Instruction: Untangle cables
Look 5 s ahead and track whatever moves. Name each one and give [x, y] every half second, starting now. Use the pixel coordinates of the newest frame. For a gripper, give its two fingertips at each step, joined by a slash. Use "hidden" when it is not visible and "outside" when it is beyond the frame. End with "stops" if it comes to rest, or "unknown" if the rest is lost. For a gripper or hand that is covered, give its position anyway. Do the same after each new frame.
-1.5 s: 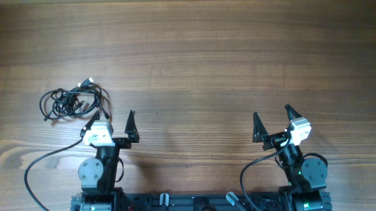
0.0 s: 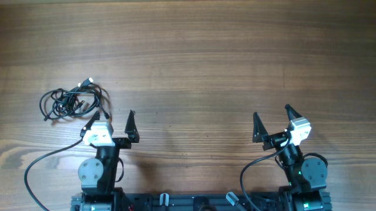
robot's left gripper: [99, 112]/[130, 112] [99, 112]/[130, 112] [99, 112]/[130, 112] [99, 112]/[130, 112] [99, 112]/[130, 112] [99, 112]/[130, 112] [97, 109]/[129, 110] [54, 108]/[98, 111] [66, 60]/[106, 53] [111, 61]/[113, 60] [92, 63]/[122, 49]

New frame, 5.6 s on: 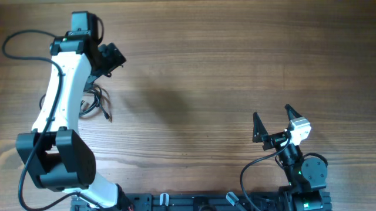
tangled black cables: [73, 101] [73, 101] [74, 101] [96, 88] [147, 77] [186, 99] [187, 104] [190, 104] [190, 104] [187, 100] [181, 89]
robot's left gripper: [93, 80]/[117, 62] [65, 104]/[82, 81] [76, 99]/[81, 91] [103, 79]/[103, 79] [154, 70]/[154, 70] [187, 86]/[188, 86] [186, 92]/[188, 92] [176, 83]/[198, 82] [175, 89]/[181, 88] [179, 89]/[179, 89] [174, 76]/[174, 76]

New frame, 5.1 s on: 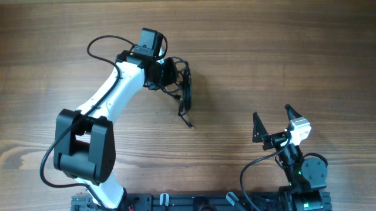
tangled black cables: [179, 87] [185, 91] [179, 89] [176, 88] [185, 94] [185, 96] [185, 95] [188, 95] [192, 94] [192, 91] [193, 90]
robot's left gripper: [175, 79]/[175, 79] [177, 82]/[177, 82] [162, 66]/[162, 66] [166, 76]/[166, 76] [177, 85]/[177, 85] [177, 85]/[177, 85] [178, 85]/[178, 85] [180, 82]/[180, 82] [195, 88]/[195, 88] [188, 78]/[188, 78] [188, 76]/[188, 76]
robot's right gripper: [255, 113]/[286, 105] [255, 113]/[286, 105] [255, 113]/[286, 105] [255, 113]/[286, 105] [255, 113]/[286, 105] [255, 113]/[286, 105] [255, 113]/[286, 105] [255, 113]/[285, 105] [253, 115]/[281, 106] [249, 88]/[277, 85] [214, 82]/[224, 86]

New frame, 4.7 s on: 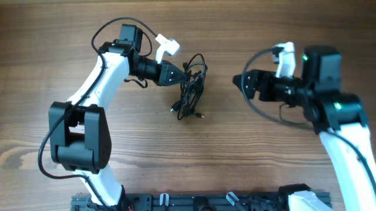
tangled black cables: [192, 89] [193, 91] [193, 91] [194, 91] [195, 92] [197, 93] [201, 94] [203, 93] [202, 92] [192, 88] [196, 89]
robot's left gripper: [188, 78]/[188, 78] [192, 79]/[192, 79] [191, 79]/[191, 79] [191, 79]/[191, 79] [191, 79]/[191, 79] [192, 79]/[192, 79] [195, 80]/[195, 80] [192, 77]/[192, 77] [184, 76]/[184, 76] [174, 74]/[175, 74] [183, 76]/[183, 76]
robot's right gripper: [234, 79]/[252, 81] [199, 80]/[208, 84] [197, 70]/[203, 73] [205, 67]/[208, 68] [203, 71]/[207, 74] [199, 71]/[206, 76] [203, 73]/[204, 73] [210, 69]/[210, 69] [219, 72]/[219, 72] [235, 74]/[243, 80] [191, 87]/[205, 90]

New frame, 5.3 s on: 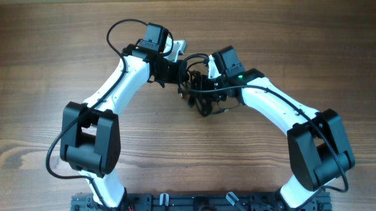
tangled black cables: [198, 90] [211, 90] [224, 90] [216, 91] [204, 92] [192, 93] [192, 93] [192, 94] [190, 94] stops
robot's left gripper: [188, 77]/[188, 77] [176, 76]/[176, 76] [143, 76]/[143, 76] [139, 78]/[140, 77] [140, 77]/[141, 77] [139, 78]/[142, 76] [152, 76]/[167, 72] [177, 76]/[187, 78] [178, 77]/[190, 81] [179, 76]/[180, 77] [166, 74]/[185, 76]
robot's right gripper: [191, 92]/[197, 93] [221, 88]/[222, 88] [250, 90]/[251, 91] [240, 85]/[240, 86] [216, 87]/[216, 87] [200, 87]/[201, 87] [200, 87]/[201, 86] [200, 86]/[200, 86] [197, 88]/[197, 88] stops

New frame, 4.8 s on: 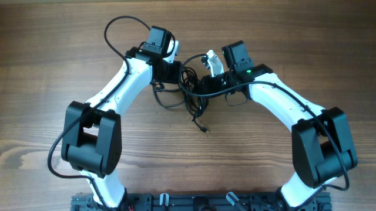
robot's left gripper: [172, 75]/[179, 76] [166, 74]/[184, 76] [161, 76]/[176, 78] [160, 78]/[178, 79] [166, 77]/[177, 77] [161, 78]/[175, 77] [155, 75]/[165, 72] [162, 79]/[174, 79] [162, 80]/[174, 81] [162, 80]/[174, 81] [170, 84]/[177, 85]

